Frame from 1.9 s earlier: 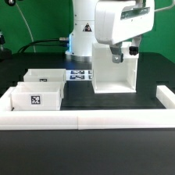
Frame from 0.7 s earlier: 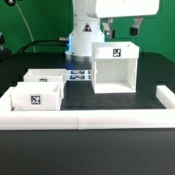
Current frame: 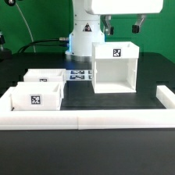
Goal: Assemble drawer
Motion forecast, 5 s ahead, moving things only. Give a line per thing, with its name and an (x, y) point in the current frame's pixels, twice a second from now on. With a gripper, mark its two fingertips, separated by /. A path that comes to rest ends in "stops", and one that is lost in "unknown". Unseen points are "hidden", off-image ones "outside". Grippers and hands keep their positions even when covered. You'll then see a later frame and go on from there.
white drawer housing: (115, 67) (115, 67) (115, 67) (115, 67) (115, 67) (114, 67) (113, 67) (114, 70) (118, 76) (124, 83) (129, 86)
gripper: (112, 34)/(134, 33) (120, 37)/(144, 36) (120, 39)/(144, 38) (120, 48)/(143, 46) (120, 52)/(143, 50) (130, 51)/(133, 51) (131, 51)/(132, 51) (131, 52)/(133, 52) (138, 59)/(140, 59) (148, 65)/(150, 65) (153, 66)/(155, 66)

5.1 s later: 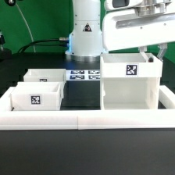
white drawer housing: (130, 87) (128, 84) (125, 81) (132, 80) (140, 80) (143, 81) (146, 84) (150, 87) stops
gripper: (153, 66)/(155, 66) (155, 65)/(157, 65) (150, 65)/(152, 65) (154, 65)/(155, 65) (157, 65)/(158, 65) (157, 68)/(158, 68) (160, 70)/(161, 70) (165, 74)/(166, 74) (162, 72)/(171, 75) (160, 70)/(173, 76) (153, 54)/(172, 56)

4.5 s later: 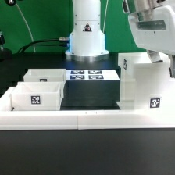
gripper: (160, 70)/(173, 76) (153, 54)/(172, 56) (146, 49)/(169, 48) (137, 46)/(168, 42) (135, 48)/(166, 43) (104, 45)/(135, 41) (96, 48)/(127, 43) (79, 52)/(109, 51) (66, 62)/(96, 61) (59, 66)/(89, 64) (54, 77)/(83, 76)

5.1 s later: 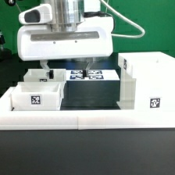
white drawer with knob: (38, 97) (38, 97) (38, 97) (38, 97) (38, 97) (38, 96) (37, 96) (40, 94) (46, 89) (52, 92) (60, 94)
gripper: (52, 79)/(81, 77) (48, 84)/(76, 83) (45, 90)/(73, 89) (47, 96)/(73, 96) (48, 97)/(71, 97) (58, 97)/(62, 97) (59, 97)/(61, 97) (64, 91)/(66, 91) (66, 89)/(68, 89) (68, 90)/(69, 89) (68, 90)/(69, 90)

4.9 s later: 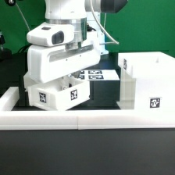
white drawer with knob: (59, 94) (63, 94) (74, 95) (77, 96) (91, 98) (93, 99) (101, 99) (103, 100) (102, 101) (103, 101) (105, 102)
gripper: (68, 90)/(70, 90) (66, 90)/(67, 90) (68, 91)/(68, 90) (68, 91)/(68, 90) (81, 94)/(81, 93) (82, 94)/(81, 94) (88, 95)/(88, 95) (91, 96)/(91, 95) (91, 96)/(91, 95) (90, 96)/(89, 95) (91, 98)/(91, 97)

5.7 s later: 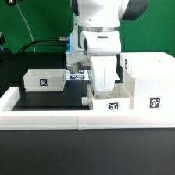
white drawer with knob: (109, 102) (111, 102) (113, 103) (114, 103) (114, 103) (114, 103) (114, 103) (114, 103) (114, 103) (115, 103) (116, 103)
gripper: (96, 98)/(96, 97) (99, 98)/(99, 98) (103, 99)/(103, 98) (105, 99)/(105, 98) (105, 98)/(105, 93) (99, 87)/(99, 79) (68, 87)/(69, 78) (64, 101)/(64, 91) (83, 106)/(84, 94) (86, 106)/(90, 94) (85, 106)/(89, 94)

